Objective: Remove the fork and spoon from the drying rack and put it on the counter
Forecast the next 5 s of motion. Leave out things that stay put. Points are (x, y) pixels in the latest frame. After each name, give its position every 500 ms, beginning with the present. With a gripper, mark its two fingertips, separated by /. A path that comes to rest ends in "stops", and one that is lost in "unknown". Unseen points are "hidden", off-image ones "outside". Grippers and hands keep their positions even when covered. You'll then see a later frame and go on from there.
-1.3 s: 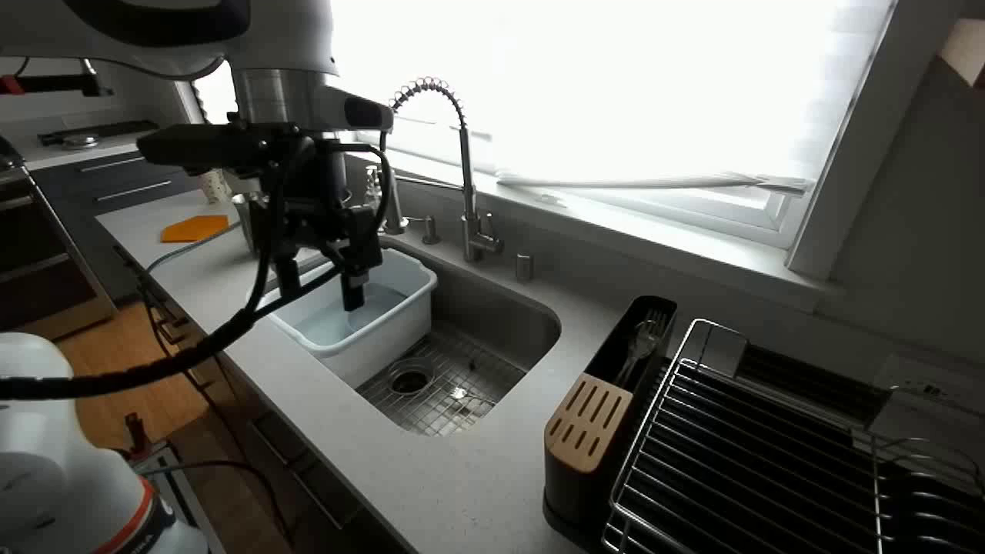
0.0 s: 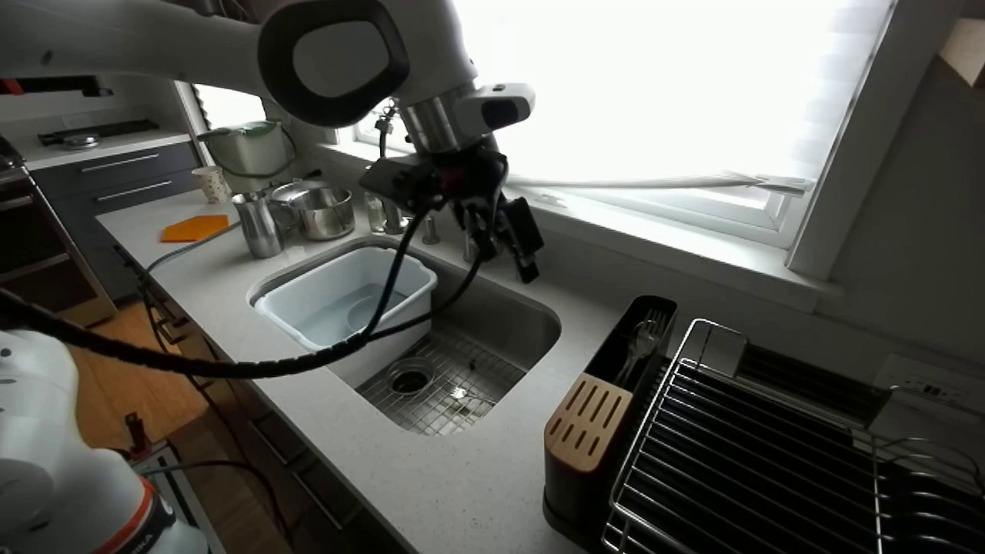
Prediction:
metal fork: (637, 356) (637, 356) (637, 356) (637, 356) (638, 355) (638, 354) (642, 349) (649, 329) (650, 283) (617, 261) (555, 278)
metal spoon: (633, 363) (633, 363) (633, 363) (633, 363) (633, 363) (634, 361) (638, 355) (646, 335) (648, 290) (616, 269) (553, 284)
gripper: (533, 281)/(494, 262) (607, 291)/(579, 261) (651, 321)/(640, 280) (653, 337)/(651, 296) (650, 339)/(649, 313) (649, 334)/(649, 330) (657, 326)/(657, 322) (669, 299)/(669, 295) (670, 247)/(669, 243) (647, 210)/(647, 207) (578, 239)/(578, 237)

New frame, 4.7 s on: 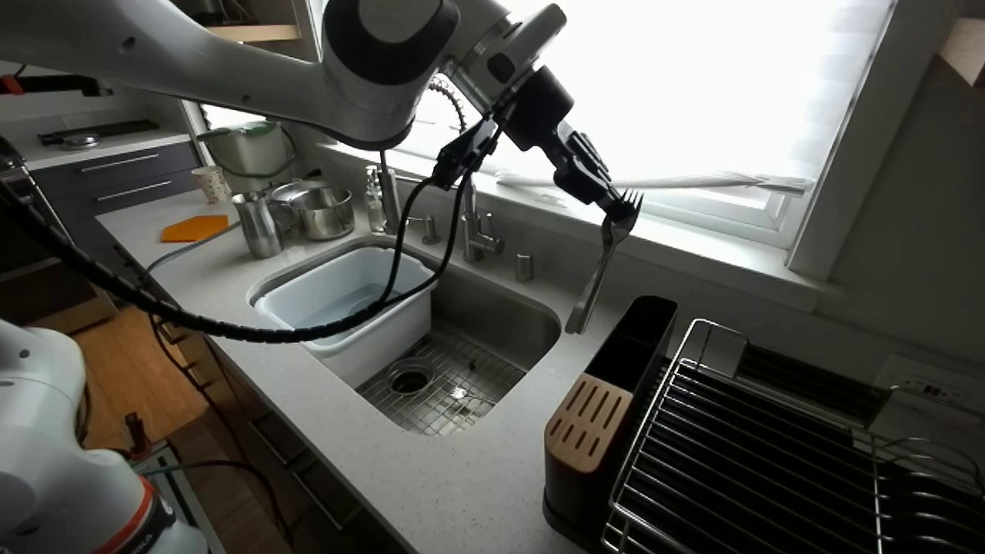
metal fork: (605, 255) (533, 292) (500, 352) (505, 412) (513, 434) (517, 438) (516, 452) stops
metal spoon: (603, 263) (530, 296) (499, 356) (501, 414) (509, 435) stops
gripper: (624, 218)/(624, 216) (557, 257)/(557, 254) (533, 319)/(533, 316) (530, 394)/(529, 392) (543, 413)/(542, 410) (548, 415)/(547, 412) (551, 419)/(544, 405) (556, 401)/(542, 373) (544, 346)/(532, 320) (546, 289)/(530, 268) (520, 281)/(507, 258)

